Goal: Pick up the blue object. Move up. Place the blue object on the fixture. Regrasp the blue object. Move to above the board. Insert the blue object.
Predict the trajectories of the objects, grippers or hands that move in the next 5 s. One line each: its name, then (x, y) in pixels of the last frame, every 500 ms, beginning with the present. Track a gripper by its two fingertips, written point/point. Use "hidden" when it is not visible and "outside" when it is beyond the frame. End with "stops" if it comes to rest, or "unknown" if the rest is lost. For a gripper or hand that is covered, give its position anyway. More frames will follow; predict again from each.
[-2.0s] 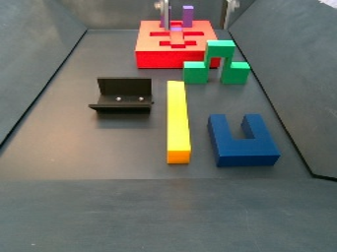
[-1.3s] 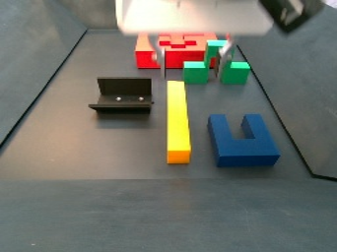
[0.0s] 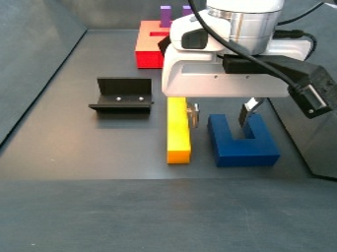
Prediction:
blue U-shaped block: (243, 141) (243, 141) (243, 141) (243, 141) (244, 141) (245, 141) (248, 141) (250, 141) (251, 138) (252, 136) (250, 131)
gripper: (194, 123)/(238, 124) (194, 123)/(237, 123) (195, 121)/(236, 121) (197, 125)/(238, 125) (200, 125)/(241, 126) (200, 124)/(241, 126) (200, 124)/(241, 126) (212, 126)/(231, 127) (212, 126)/(231, 127) (214, 127)/(232, 127) (216, 111)/(236, 111)

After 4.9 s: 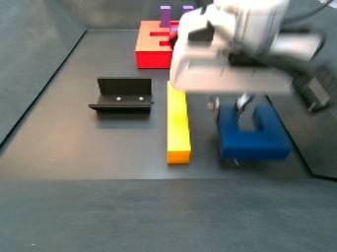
blue U-shaped block: (253, 134) (241, 123) (229, 112) (217, 100) (190, 81) (170, 54) (153, 49) (138, 49) (127, 55) (119, 71) (117, 79)
gripper: (213, 117)/(233, 118) (219, 111)/(239, 111) (209, 105)/(230, 106) (179, 82)/(200, 85) (157, 65)/(176, 68) (141, 39)/(160, 41) (124, 29)/(143, 32) (109, 30)/(129, 33) (98, 37)/(118, 38) (90, 56)/(108, 57) (91, 62)/(108, 64)

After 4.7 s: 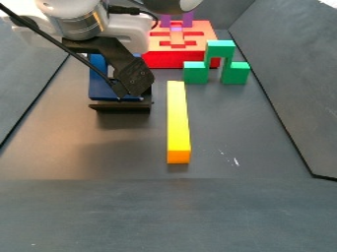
gripper: (89, 60)/(107, 61) (91, 63)/(109, 64) (87, 63)/(119, 67) (64, 48)/(107, 54) (54, 38)/(98, 48) (55, 37)/(97, 46) (55, 36)/(97, 44) (58, 33)/(101, 40) (71, 53)/(112, 57) (82, 54)/(123, 57) (82, 59)/(121, 63)

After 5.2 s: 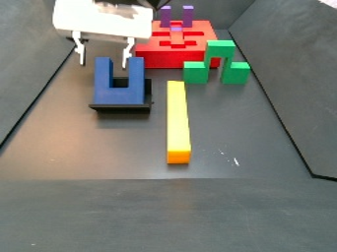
blue U-shaped block: (120, 83) (118, 82) (117, 82) (116, 82) (115, 81) (114, 80) (113, 75) hidden hidden hidden hidden
gripper: (83, 66)/(122, 69) (81, 72)/(120, 74) (80, 73)/(119, 75) (91, 73)/(109, 74) (89, 72)/(107, 73) (88, 71)/(106, 72) (85, 62)/(104, 63) outside outside outside outside

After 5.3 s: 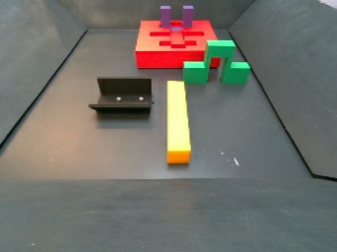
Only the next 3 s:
blue U-shaped block: hidden hidden hidden (183, 15) (182, 23) (180, 31) (179, 38)
gripper: outside outside outside (160, 1)/(174, 3) (159, 12)/(173, 13) (158, 20)/(172, 21) (157, 33)/(170, 34)

